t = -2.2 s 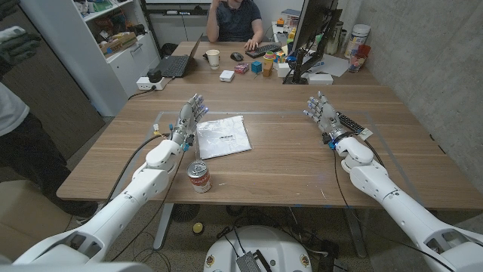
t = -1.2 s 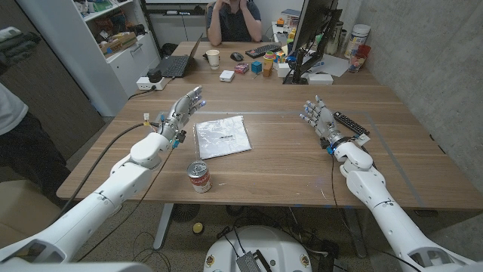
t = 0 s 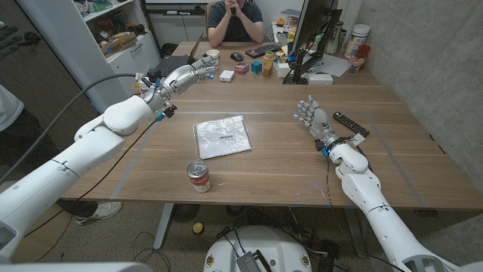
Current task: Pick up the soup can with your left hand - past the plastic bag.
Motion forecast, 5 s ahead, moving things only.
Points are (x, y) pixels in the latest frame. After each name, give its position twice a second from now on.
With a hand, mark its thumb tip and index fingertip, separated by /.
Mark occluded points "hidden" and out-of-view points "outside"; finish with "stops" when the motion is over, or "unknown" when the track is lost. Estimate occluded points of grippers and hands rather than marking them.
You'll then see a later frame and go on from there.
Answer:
left robot hand: (205, 73)/(217, 57) (230, 75)/(237, 57) (230, 88)/(241, 70) (231, 101)/(246, 83) (230, 112)/(248, 94) (228, 123)/(246, 105) (223, 134)/(240, 117) (218, 144)/(233, 127) (214, 152)/(229, 135) (213, 158)/(227, 142) (211, 165)/(226, 150)
right robot hand: (301, 102)/(310, 96) (299, 104)/(308, 99) (301, 108)/(309, 103) (303, 112)/(309, 107) (305, 111)/(311, 104) (307, 107)/(312, 99) (309, 107)/(313, 97) (310, 106)/(314, 97) (310, 104)/(315, 95) (311, 99)/(315, 89) (310, 95)/(313, 85)

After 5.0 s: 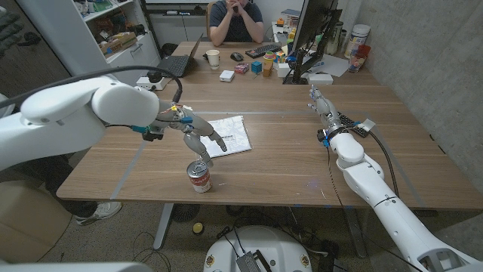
red and white soup can: (199, 177) (199, 177) (199, 177) (199, 177) (199, 177) (198, 176) (193, 174) (188, 171) (188, 158) (189, 146) (189, 135)
left robot hand: (211, 165)/(226, 150) (206, 172)/(222, 159) (202, 176)/(219, 166) (200, 179)/(217, 169) (197, 183)/(215, 172) (195, 187)/(213, 175) (190, 183)/(208, 170) (186, 180)/(203, 165) (184, 165)/(202, 151) (184, 151)/(202, 140) (185, 140)/(202, 131)

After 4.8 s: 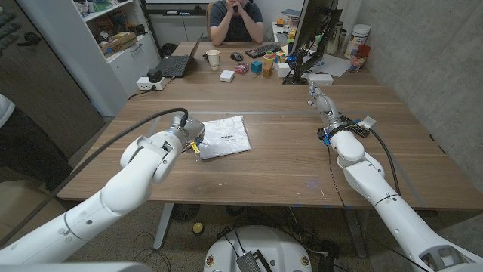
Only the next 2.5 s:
red and white soup can: (189, 138) (188, 130) (186, 122) (182, 110) (176, 98) (173, 92)
left robot hand: (186, 144)/(203, 134) (183, 135)/(202, 127) (180, 128)/(198, 119) (174, 115)/(195, 107) (168, 103)/(189, 94) (165, 97)/(186, 87)

